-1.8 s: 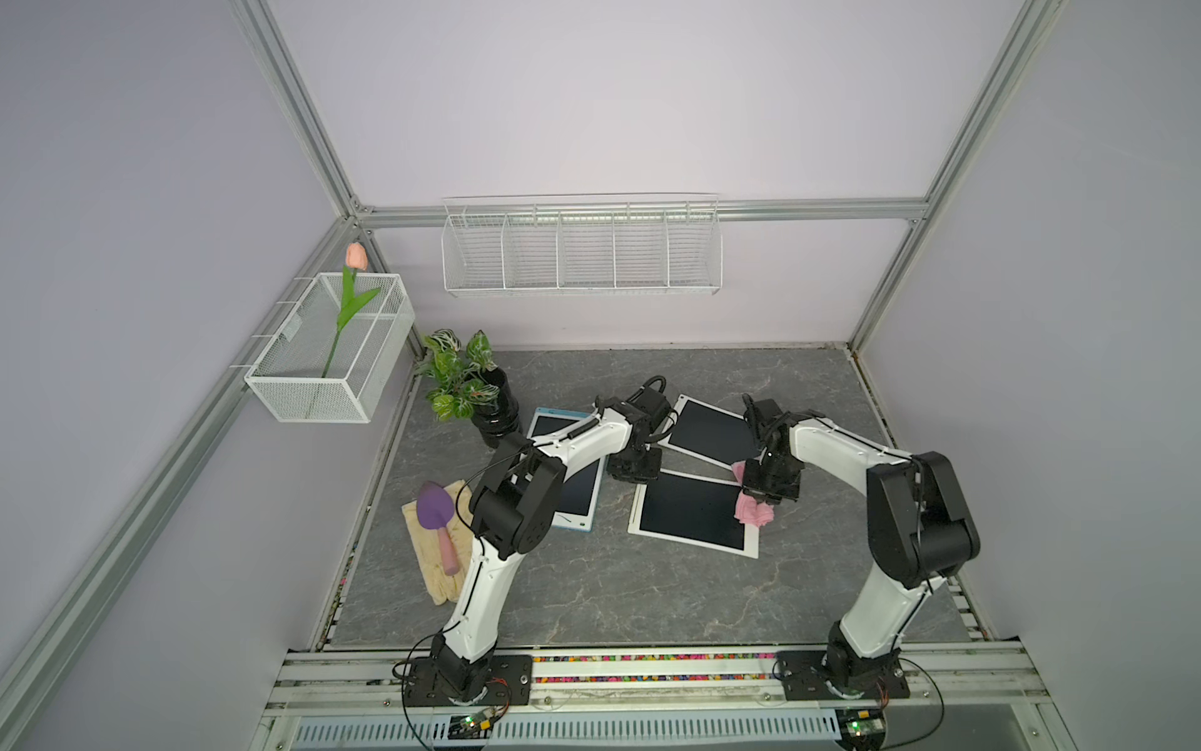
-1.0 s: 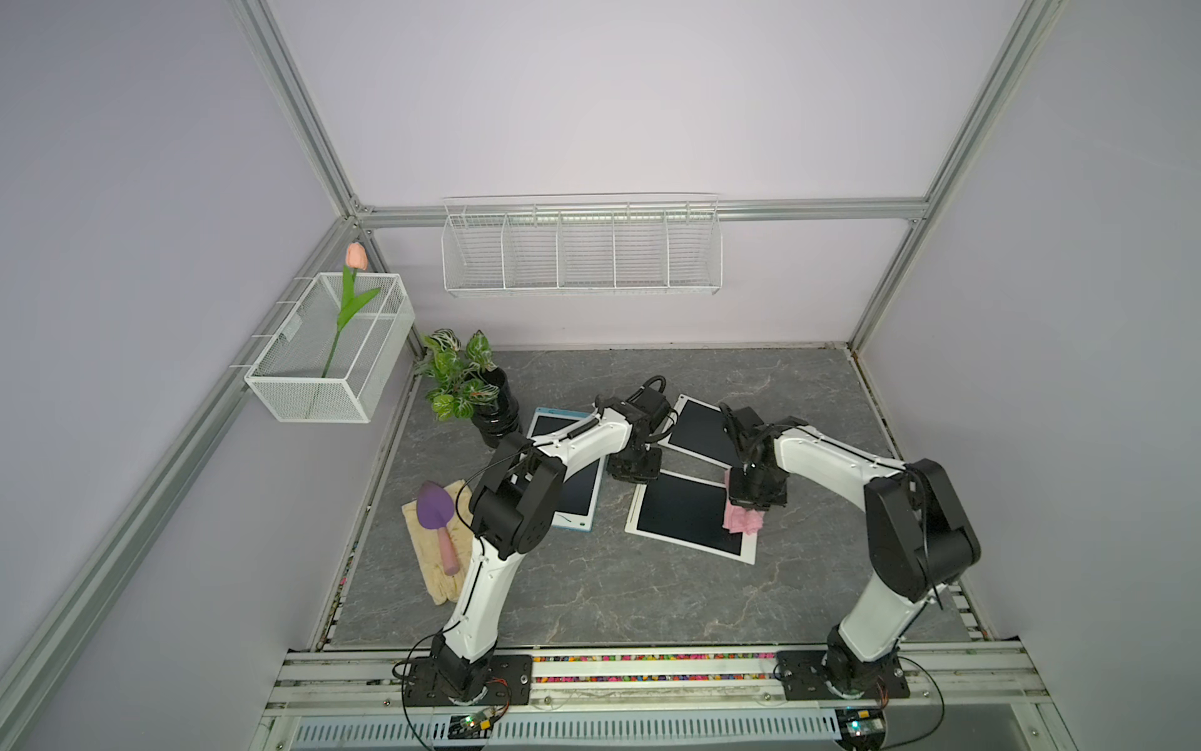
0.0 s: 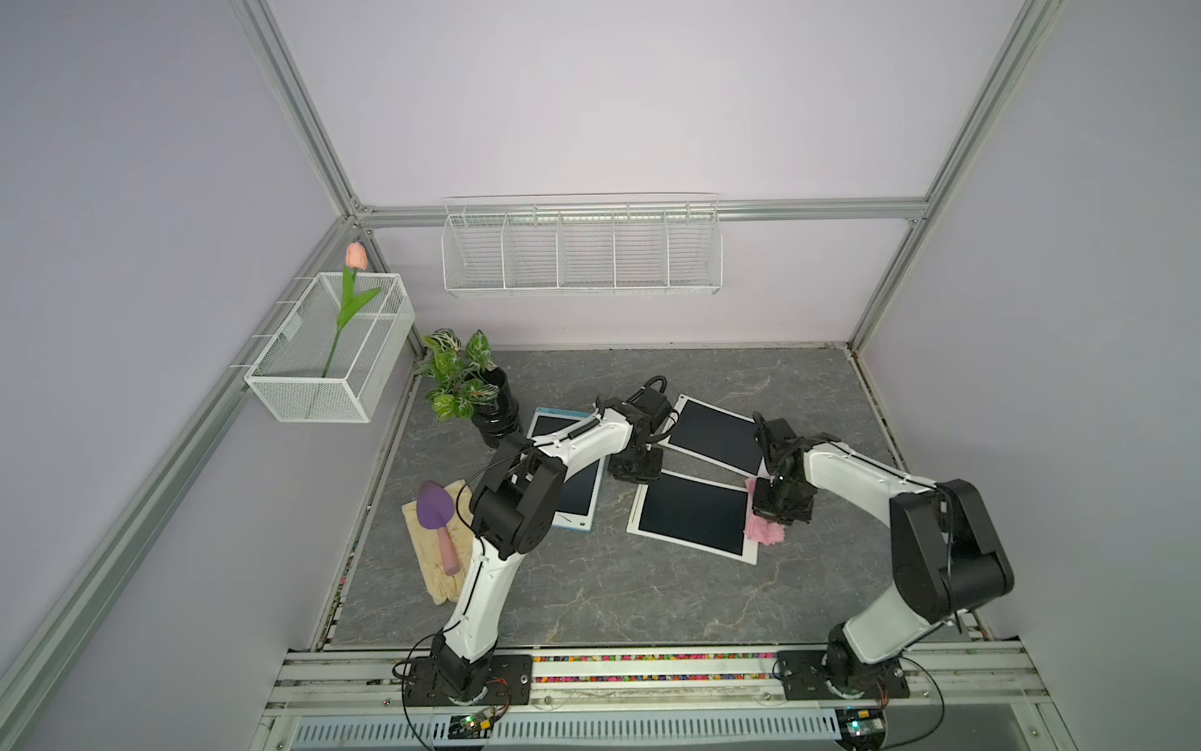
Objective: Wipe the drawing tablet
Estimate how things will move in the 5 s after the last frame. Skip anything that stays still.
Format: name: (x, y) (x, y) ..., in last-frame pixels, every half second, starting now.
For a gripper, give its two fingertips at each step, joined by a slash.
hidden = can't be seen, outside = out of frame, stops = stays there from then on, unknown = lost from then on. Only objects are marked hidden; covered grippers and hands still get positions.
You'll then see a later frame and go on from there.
pink cloth: (764, 514) (761, 518) (746, 511) (784, 513) (758, 510) (749, 510) (749, 511) (766, 519) (781, 526) stops
robot's right gripper: (769, 521)/(771, 521) (749, 514)/(750, 515) (737, 511)/(738, 511) (798, 520)/(800, 520) (757, 514)/(759, 514) (782, 528)/(783, 528) (747, 510)/(749, 510) (753, 515)/(755, 514) (763, 514)/(765, 514) (793, 525)/(795, 525) (754, 522)/(755, 522)

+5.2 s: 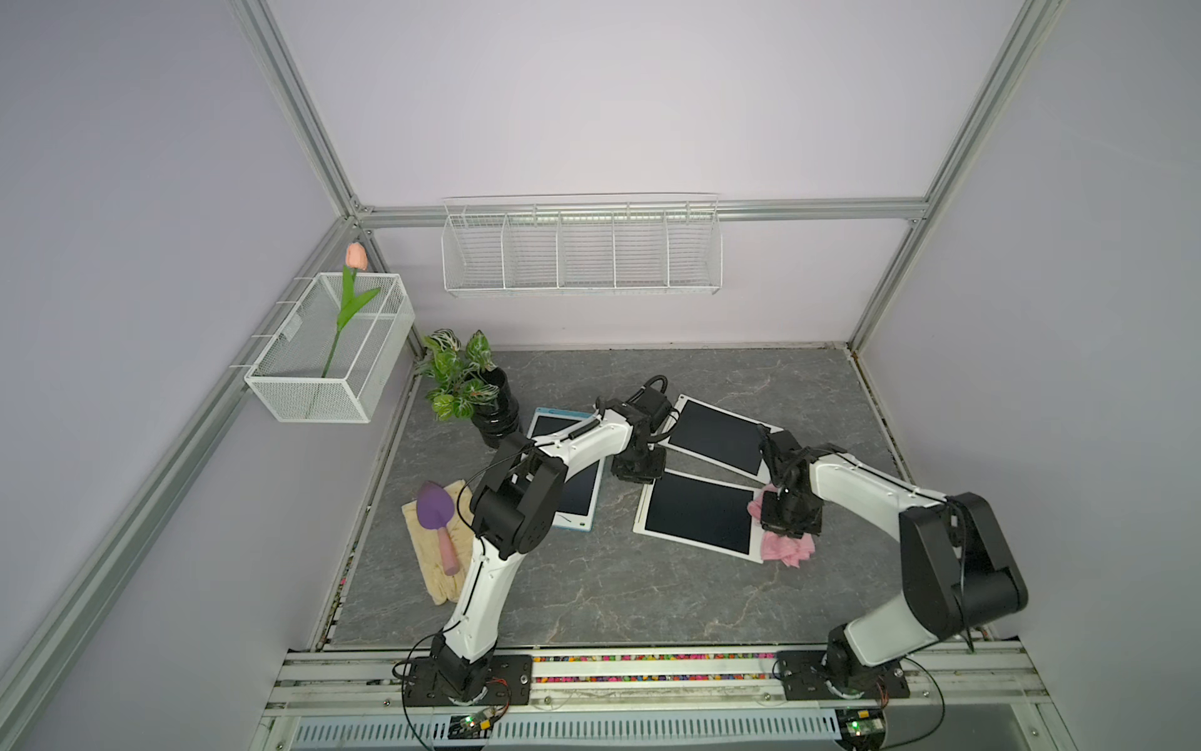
pink cloth: (783, 533) (780, 550) (780, 556) (783, 548) (779, 517) (762, 512) (740, 514) (760, 528) (788, 524) (799, 501) (816, 463)
robot's right gripper: (780, 534)/(782, 534) (751, 540)/(752, 540) (740, 543)/(742, 543) (780, 547)/(781, 547) (771, 507)/(772, 508) (748, 538)/(749, 538) (767, 527)/(769, 527) (760, 530)/(761, 530) (755, 493)/(757, 493) (805, 493)/(806, 494) (815, 476)/(817, 477)

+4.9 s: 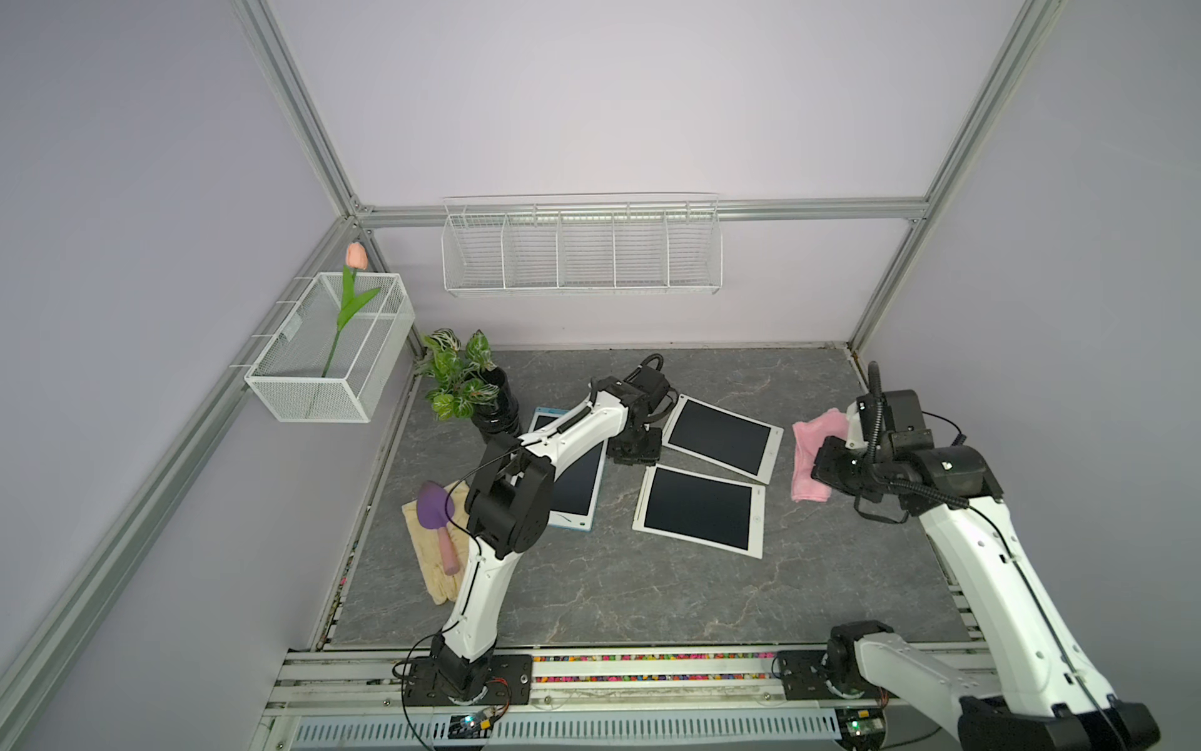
pink cloth: (818, 454) (805, 498) (803, 503) (807, 503) (809, 505) (762, 492) (756, 481) (756, 481) (756, 481) (756, 484) (717, 499)
white-framed drawing tablet: (700, 509) (700, 509) (700, 509) (709, 499) (715, 492) (704, 488) (704, 488) (704, 488) (704, 488) (732, 494) (732, 494)
blue-edged drawing tablet: (559, 467) (559, 467) (559, 467) (559, 467) (559, 467) (559, 467) (559, 467) (559, 467) (576, 464) (614, 466) (614, 466)
robot's left gripper: (634, 463)/(651, 464) (634, 547)/(650, 551) (669, 549)/(686, 554) (679, 522)/(694, 526) (670, 510)/(686, 513) (535, 493)/(562, 493) (505, 485)/(533, 480) (511, 488)/(537, 482) (533, 490)/(555, 483) (581, 502)/(603, 498) (565, 428)/(587, 425)
robot's right gripper: (818, 468)/(819, 468) (805, 509)/(807, 509) (803, 516)/(805, 516) (807, 517)/(808, 517) (807, 518)/(809, 519) (766, 504)/(767, 504) (759, 494)/(761, 494) (759, 493)/(761, 494) (759, 493)/(761, 494) (760, 497)/(762, 498) (722, 516)/(724, 516)

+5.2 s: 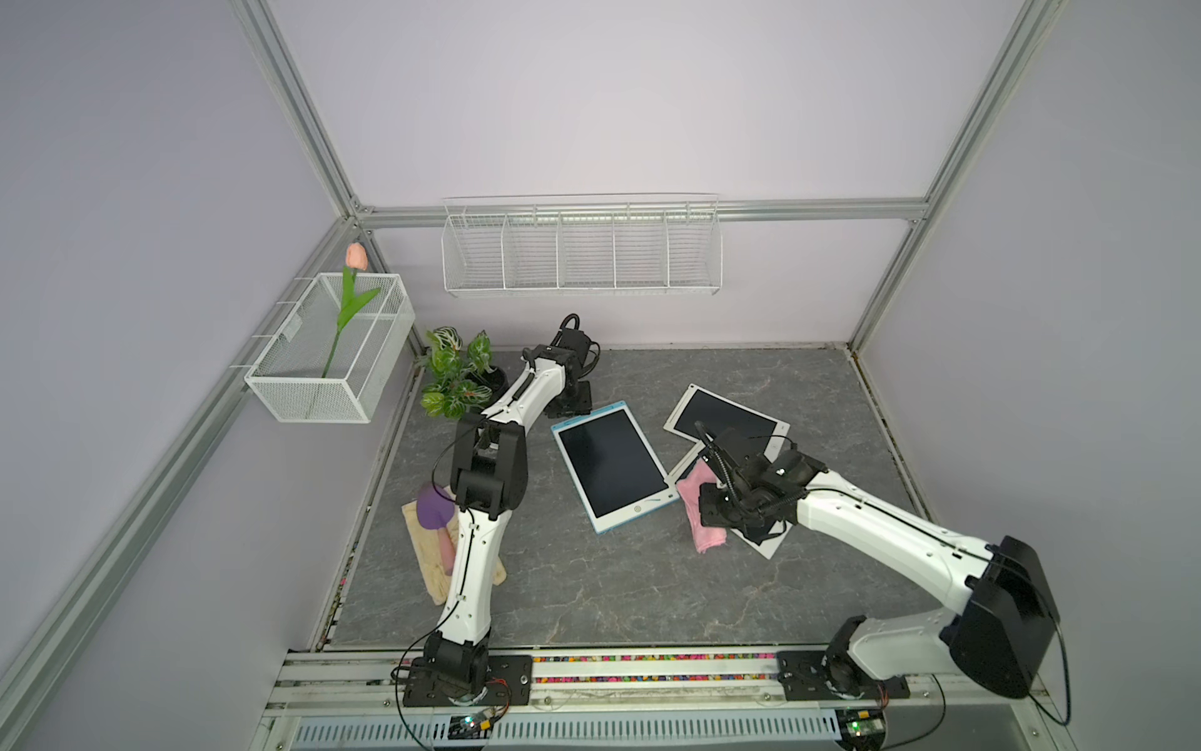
pink cloth: (702, 505) (708, 503) (709, 503) (718, 507) (727, 510) (722, 512) (698, 504) (620, 477) (565, 486) (550, 514) (554, 503)
blue-edged drawing tablet: (614, 466) (614, 466) (617, 488) (623, 499) (628, 509) (622, 518) (609, 531) stops
robot's left gripper: (563, 414)/(582, 411) (567, 409)/(580, 406) (558, 441)/(570, 439) (572, 420)/(590, 420) (606, 428)/(623, 429) (590, 449)/(605, 451) (561, 469)/(577, 469) (530, 519)/(544, 516) (517, 548)/(528, 542) stops
robot's right gripper: (708, 514)/(710, 514) (713, 511)/(715, 512) (715, 509)/(717, 510) (722, 514)/(724, 514) (734, 520)/(736, 520) (730, 520)/(731, 520) (711, 511)/(713, 511) (615, 476)/(617, 476) (568, 493)/(569, 493) (546, 519)/(547, 519) (563, 494)/(564, 495)

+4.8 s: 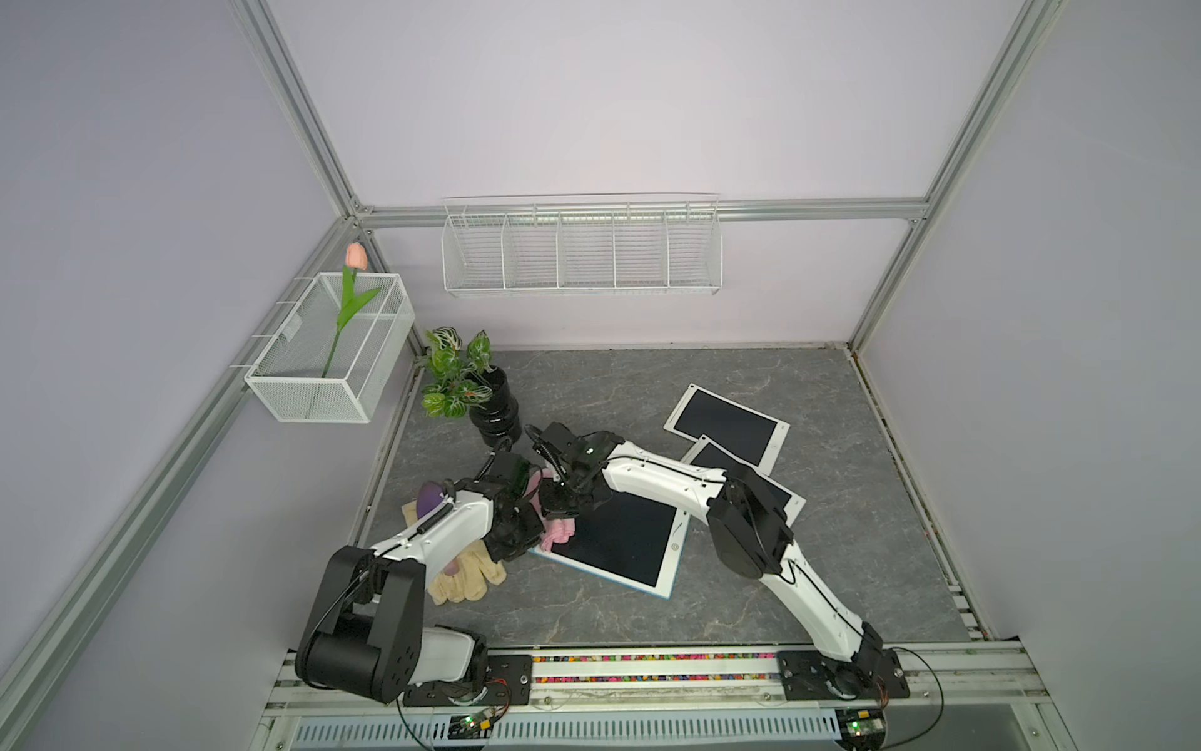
pink cloth: (554, 511) (555, 492) (574, 469) (591, 509) (574, 489) (641, 499) (595, 498) (649, 514) (634, 529) (631, 531) (602, 538)
robot's left gripper: (524, 551)/(535, 544) (525, 550)/(535, 543) (524, 550)/(534, 544) (525, 549)/(535, 543) (526, 549)/(535, 543) (527, 547)/(537, 541) (528, 532)/(540, 525) (546, 485)/(559, 482) (561, 489)/(575, 488) stops
robot's right gripper: (548, 516)/(550, 516) (555, 500)/(557, 501) (572, 474)/(573, 474) (597, 516)/(598, 516) (592, 495)/(593, 495) (653, 510)/(654, 510) (597, 505)/(598, 505) (652, 521)/(653, 521) (639, 533)/(640, 533) (635, 536)/(637, 536) (596, 542)/(597, 542)

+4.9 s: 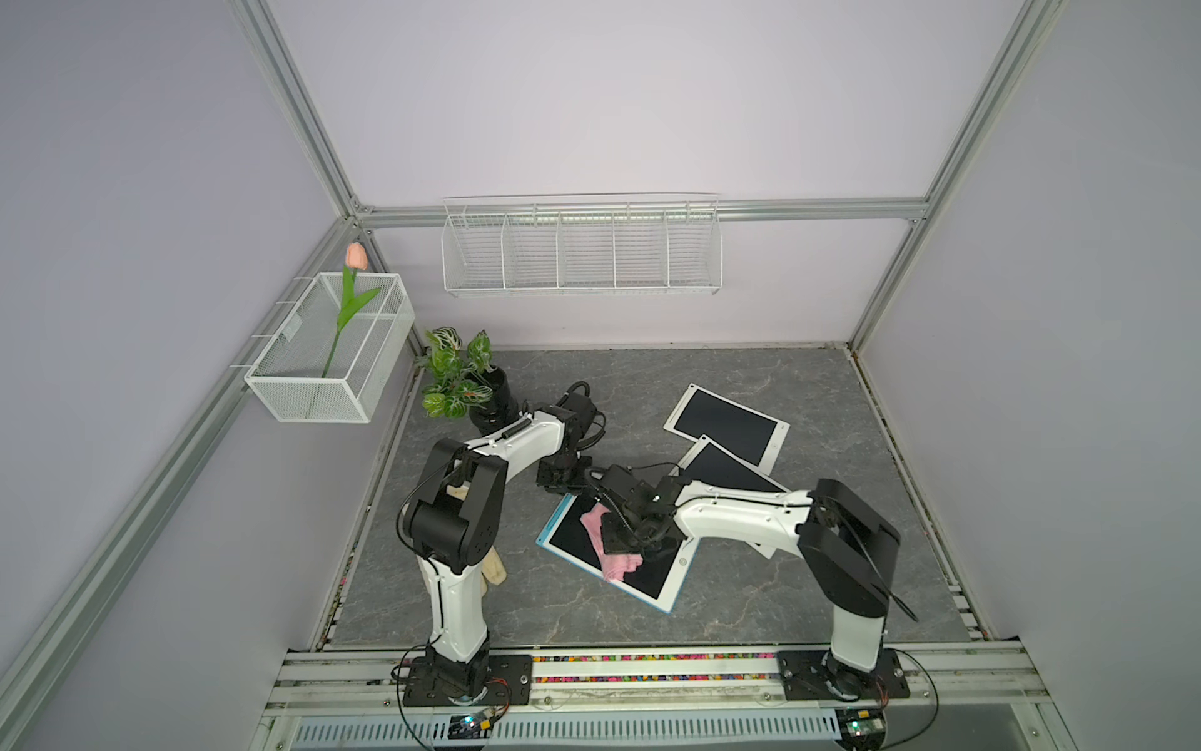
pink cloth: (610, 541) (569, 526) (608, 528) (552, 529) (535, 528) (544, 525) (533, 520) (535, 521) (535, 528) (568, 532) (613, 528)
blue-edged drawing tablet: (621, 539) (610, 535) (604, 528) (596, 526) (596, 523) (600, 520) (600, 520) (601, 519) (604, 516) (607, 511) (608, 506)
robot's right gripper: (612, 544)/(614, 544) (569, 528)/(571, 528) (608, 530)/(609, 530) (538, 537)/(539, 537) (590, 533)/(591, 533) (537, 527)/(539, 527) (522, 519)/(523, 518) (519, 518)/(521, 517) (587, 543)/(588, 543) (569, 544)/(570, 543) (563, 525)/(564, 525)

